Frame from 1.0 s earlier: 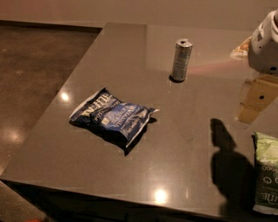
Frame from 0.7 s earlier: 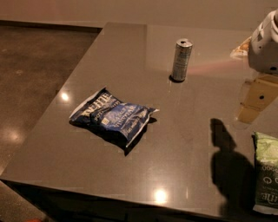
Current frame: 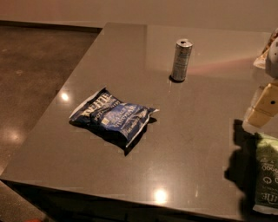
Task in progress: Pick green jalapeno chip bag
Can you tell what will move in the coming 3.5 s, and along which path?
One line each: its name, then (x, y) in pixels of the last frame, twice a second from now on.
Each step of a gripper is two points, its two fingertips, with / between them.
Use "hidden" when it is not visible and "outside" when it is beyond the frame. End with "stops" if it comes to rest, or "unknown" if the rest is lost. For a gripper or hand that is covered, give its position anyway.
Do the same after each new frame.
green jalapeno chip bag: (269, 173) (269, 173) (269, 173) (269, 171) (266, 165) (262, 159) (252, 151) (243, 144)
robot gripper: (248, 130)/(255, 65) (251, 144)/(262, 92) (253, 157)/(269, 119) (254, 163)/(271, 137) (252, 154)/(262, 137) (247, 145)/(252, 134) (234, 132)/(239, 122) (222, 120)/(227, 111)

